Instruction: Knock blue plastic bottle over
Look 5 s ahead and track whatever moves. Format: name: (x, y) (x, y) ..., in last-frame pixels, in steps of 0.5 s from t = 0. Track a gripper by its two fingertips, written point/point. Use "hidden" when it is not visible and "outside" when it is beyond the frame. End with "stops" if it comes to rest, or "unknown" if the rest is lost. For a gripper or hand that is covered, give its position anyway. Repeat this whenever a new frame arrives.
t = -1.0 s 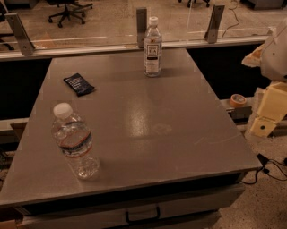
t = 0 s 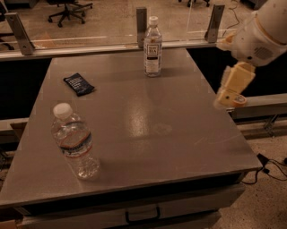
clear plastic bottle with blue and white label: (153, 49) (153, 49) (153, 49) (153, 49) (153, 49) (153, 49) (150, 49) (156, 48) (168, 49) (172, 61) (166, 72)
robot gripper with yellow fingers: (218, 107)/(217, 46) (203, 95)/(206, 40) (187, 83)/(195, 34) (172, 73)/(183, 31) (159, 68)/(169, 35) (145, 63)/(156, 39) (139, 56)/(143, 47) (145, 55)/(149, 46) (158, 58)/(161, 50) (165, 72)/(165, 63) (163, 84)/(161, 73)

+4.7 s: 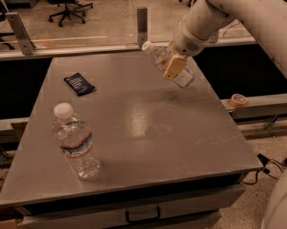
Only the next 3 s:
clear plastic bottle with blue and white label: (170, 66) (164, 74) (157, 77) (150, 82) (142, 96) (144, 97) (145, 98)
robot gripper with yellow fingers: (165, 78)/(164, 68) (162, 86)/(159, 75) (159, 90)/(153, 77) (158, 94)/(146, 71) (165, 101)/(136, 52) (175, 91)/(159, 37) (186, 80)/(181, 22)

